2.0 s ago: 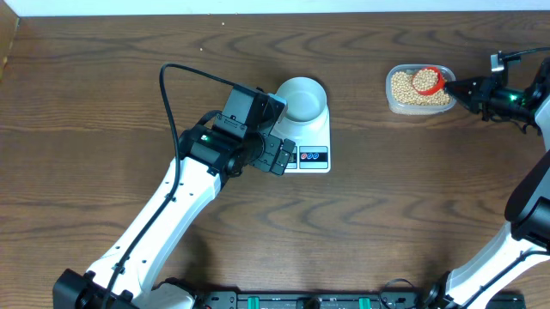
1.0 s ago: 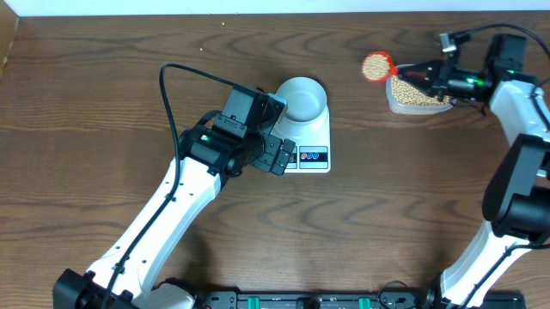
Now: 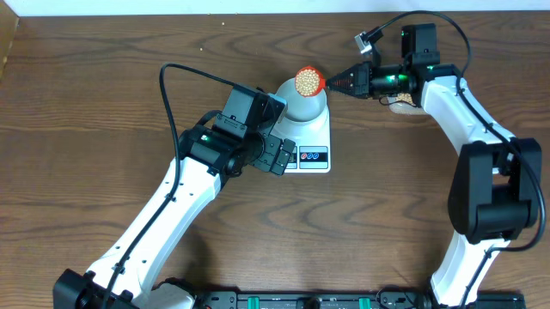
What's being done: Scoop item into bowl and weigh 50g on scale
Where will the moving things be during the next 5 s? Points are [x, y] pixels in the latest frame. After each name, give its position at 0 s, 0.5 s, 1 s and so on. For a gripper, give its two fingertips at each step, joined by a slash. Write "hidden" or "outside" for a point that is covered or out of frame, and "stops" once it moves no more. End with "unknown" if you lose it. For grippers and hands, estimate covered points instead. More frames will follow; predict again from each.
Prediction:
red measuring scoop: [317, 82] [316, 86] [315, 89] [315, 89] [315, 90] [316, 89] [317, 88] [315, 88] [314, 87] [331, 78] [409, 64]
robot's right gripper: [327, 83]/[327, 83] [320, 88]/[320, 88] [319, 92]/[319, 92] [321, 91]/[321, 91] [321, 91]/[321, 91] [321, 92]/[321, 92] [323, 91]/[323, 91] [318, 96]/[318, 96] [317, 97]/[317, 97] [336, 82]/[336, 82] [412, 66]/[412, 66]

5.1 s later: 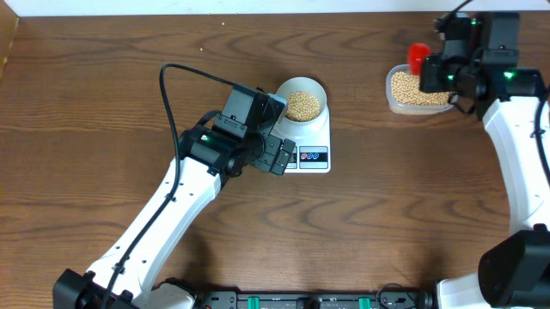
red measuring scoop: [425, 61] hidden hidden [421, 88] [435, 84] [434, 78] [414, 72] [365, 70] [331, 81] [316, 90] [316, 93]
robot's right gripper: [425, 67]/[425, 67] [442, 80]/[442, 80] [424, 90]/[424, 90] [415, 90]/[415, 90] [443, 86]/[443, 86] [443, 81]/[443, 81] [425, 76]/[425, 76] [376, 73]/[376, 73] [334, 83]/[334, 83] [320, 91]/[320, 91] [320, 96]/[320, 96]

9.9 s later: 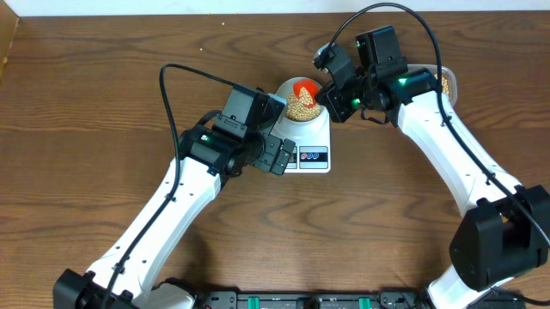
red measuring scoop: [311, 95] [311, 96] [313, 94] [317, 91] [319, 90] [319, 90] [319, 90] [319, 90] [318, 90] [321, 89] [325, 88]
robot's right gripper: [317, 98]/[317, 98] [318, 98]/[318, 98] [319, 98]/[319, 98] [322, 93]/[322, 93] [324, 92]/[324, 92] [324, 92]/[324, 92] [324, 92]/[324, 92] [324, 93]/[324, 93] [325, 93]/[325, 93] stops

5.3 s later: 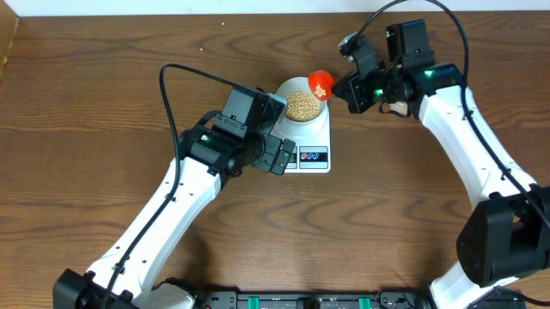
red measuring scoop: [327, 88] [333, 85] [333, 85] [344, 80] [391, 80] [439, 85] hidden hidden hidden [435, 73] [431, 83]
robot's right gripper: [334, 89]/[334, 89] [340, 86]/[340, 86] [340, 86]/[340, 86] [346, 84]/[346, 84] [412, 77]/[412, 77] [440, 88]/[440, 88] [438, 86]/[438, 86] [433, 85]/[433, 85] [424, 74]/[424, 74] [439, 70]/[439, 70] [424, 78]/[431, 89]

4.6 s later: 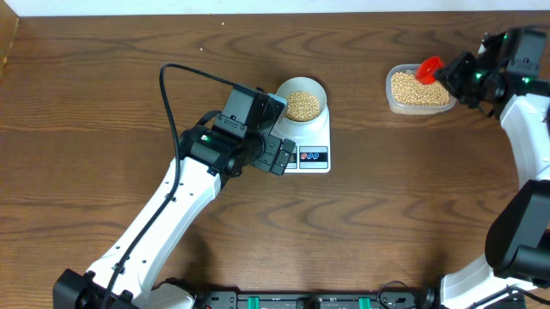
red measuring scoop: [435, 73] [430, 86] [425, 97] stops
robot's right gripper: [436, 73]/[436, 73] [422, 78]/[430, 93] [409, 87]/[426, 111] [402, 102]/[425, 125] [427, 98]/[466, 110] [422, 134]/[467, 139] [425, 145]/[471, 151] [432, 141]/[484, 140] [425, 163]/[477, 160] [417, 172]/[466, 170] [416, 173]/[466, 170]

